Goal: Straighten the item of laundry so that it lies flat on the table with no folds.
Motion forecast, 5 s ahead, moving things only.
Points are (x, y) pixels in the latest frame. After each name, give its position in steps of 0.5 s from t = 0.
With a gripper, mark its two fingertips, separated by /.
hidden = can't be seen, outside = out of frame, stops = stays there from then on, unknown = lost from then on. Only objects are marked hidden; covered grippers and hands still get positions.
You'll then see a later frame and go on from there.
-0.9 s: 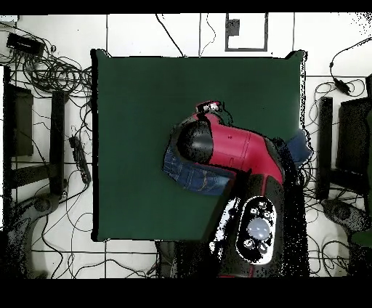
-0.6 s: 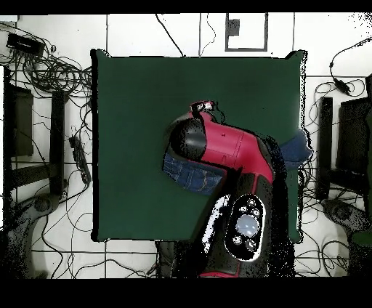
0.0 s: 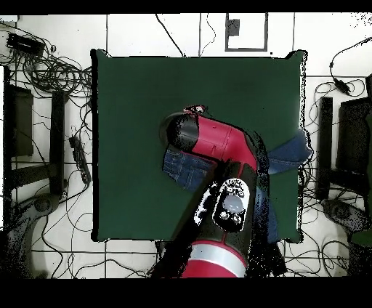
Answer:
red robot arm gripper: (183, 128)/(177, 144) (171, 130)/(166, 145) (163, 131)/(158, 146) (162, 135)/(157, 150) (162, 142)/(157, 157) (163, 148)/(158, 162) (162, 152)/(158, 164) (161, 154)/(158, 161) (162, 149)/(160, 155) (161, 144)/(159, 149) (160, 141)/(158, 146)

